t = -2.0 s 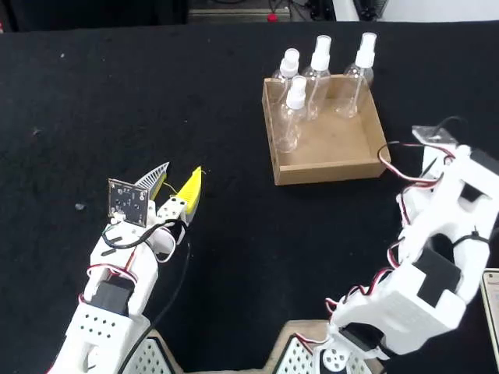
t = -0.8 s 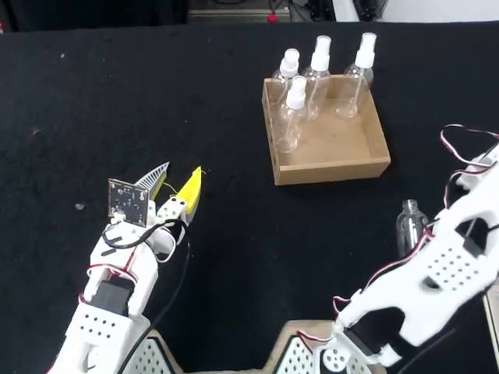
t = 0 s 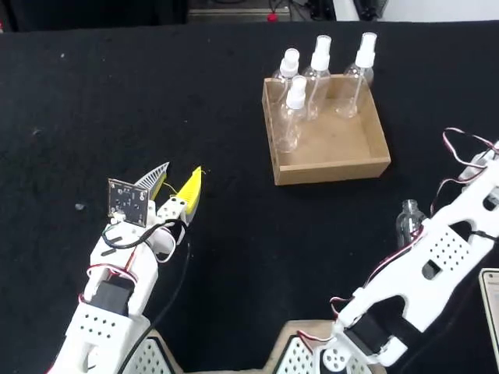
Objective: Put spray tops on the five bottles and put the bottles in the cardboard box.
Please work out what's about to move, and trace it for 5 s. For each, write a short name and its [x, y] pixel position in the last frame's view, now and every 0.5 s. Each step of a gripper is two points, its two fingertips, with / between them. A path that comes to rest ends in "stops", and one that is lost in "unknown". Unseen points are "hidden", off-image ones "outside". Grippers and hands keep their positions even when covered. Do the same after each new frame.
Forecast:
left gripper: [169, 162]/[200, 167] [169, 162]/[200, 167] [169, 162]/[200, 167] [165, 161]/[196, 165] [157, 159]/[189, 162] [154, 157]/[185, 160] stops
right gripper: [477, 210]/[493, 220] outside outside [426, 177]/[443, 181] [329, 182]/[347, 180] [258, 203]/[278, 196] [294, 190]/[319, 185] [377, 192]/[406, 194] [403, 215]/[434, 220] [400, 231]/[434, 236] [400, 238]/[431, 241]

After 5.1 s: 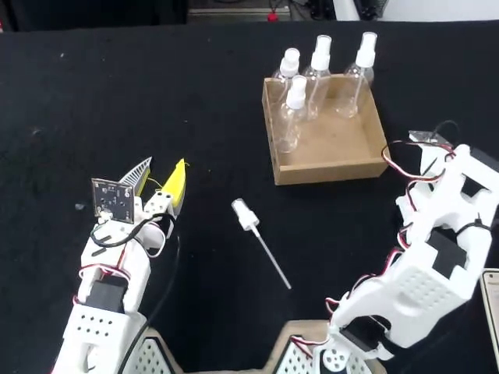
left gripper: [152, 157]/[184, 159] [152, 157]/[184, 159] [152, 157]/[184, 159] [152, 157]/[184, 159] [152, 157]/[184, 159] [152, 157]/[184, 159] [152, 157]/[184, 159] [152, 157]/[184, 159] [158, 162]/[189, 165] [187, 186]/[216, 195] [217, 206]/[241, 218]
right gripper: [400, 240]/[430, 242] [423, 220]/[453, 226] [452, 195]/[483, 204] [439, 189]/[469, 204] [434, 193]/[464, 210] [432, 203]/[463, 219] [429, 212]/[462, 229] [426, 208]/[475, 236] [426, 205]/[486, 236] [418, 220]/[483, 249] [405, 232]/[460, 266]

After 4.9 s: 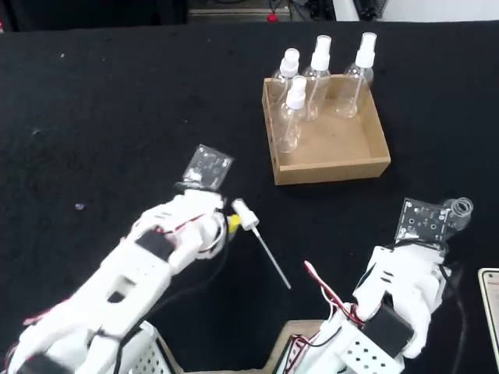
white spray top with tube: [257, 235] [257, 235] [257, 235] [257, 235] [225, 241] [172, 226] [160, 233] [159, 244] [156, 241] [155, 240] [147, 234]
left gripper: [216, 206]/[239, 219] [221, 205]/[248, 216] [227, 205]/[256, 212] [232, 204]/[264, 209] [220, 211]/[240, 215] [179, 192]/[199, 198] [164, 199]/[183, 205] [158, 211]/[177, 216] [156, 212]/[181, 218] [160, 213]/[180, 219] [153, 205]/[173, 211]

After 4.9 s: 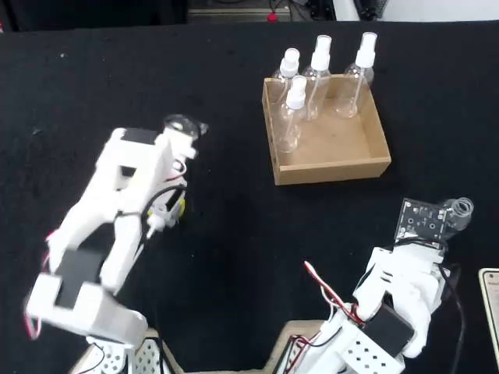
white spray top with tube: [147, 238] [150, 216] [160, 211] [165, 214] stops
left gripper: [153, 212]/[173, 218] [153, 179]/[173, 182] [162, 170]/[182, 174] [168, 173]/[188, 177] stops
right gripper: [405, 233]/[458, 266] [425, 222]/[486, 258] [434, 213]/[496, 250] [432, 212]/[491, 245] [428, 208]/[488, 236] [426, 202]/[488, 229] [437, 204]/[497, 234] [444, 203]/[497, 235] [441, 203]/[495, 233] [432, 200]/[486, 228] [426, 201]/[482, 227]

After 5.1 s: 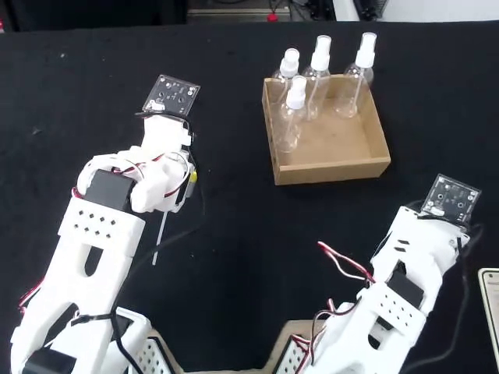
clear plastic bottle: [445, 231] [445, 231] hidden hidden hidden hidden hidden hidden hidden hidden [357, 204]
left gripper: [168, 173]/[189, 177] [168, 173]/[189, 177] [168, 173]/[189, 177] [168, 173]/[189, 177] [168, 173]/[189, 177] [168, 173]/[189, 177] [168, 173]/[189, 177] [168, 173]/[189, 177] [168, 173]/[189, 177] [168, 173]/[189, 177] [160, 163]/[181, 166]
right gripper: [426, 201]/[482, 227] [423, 204]/[477, 231] [425, 202]/[472, 226] [427, 201]/[467, 222] [433, 202]/[470, 224] [439, 205]/[475, 228] [446, 207]/[480, 232] [452, 201]/[485, 223] [452, 200]/[485, 220] [452, 198]/[485, 217] [364, 187]/[400, 193]

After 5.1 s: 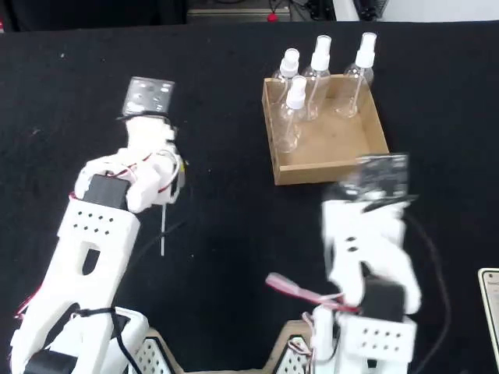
clear plastic bottle: [357, 204] [309, 206] [261, 209] [258, 210] [249, 215] stops
white spray top with tube: [164, 203] [195, 177] [227, 151] [242, 132] [243, 142] [242, 139] [242, 136] [245, 148] [246, 164] [253, 195] [253, 195]
left gripper: [158, 161]/[179, 163] [189, 139]/[213, 146] [221, 118]/[248, 129] [228, 101]/[260, 111] [232, 110]/[262, 120] [232, 107]/[262, 117] [232, 104]/[262, 114] [237, 117]/[264, 128] [240, 136]/[264, 146] [231, 134]/[271, 152] [218, 123]/[259, 138]
right gripper: [342, 184]/[379, 187] [294, 190]/[330, 186] [246, 196]/[281, 185] [242, 198]/[278, 186] [235, 204]/[267, 187] stops

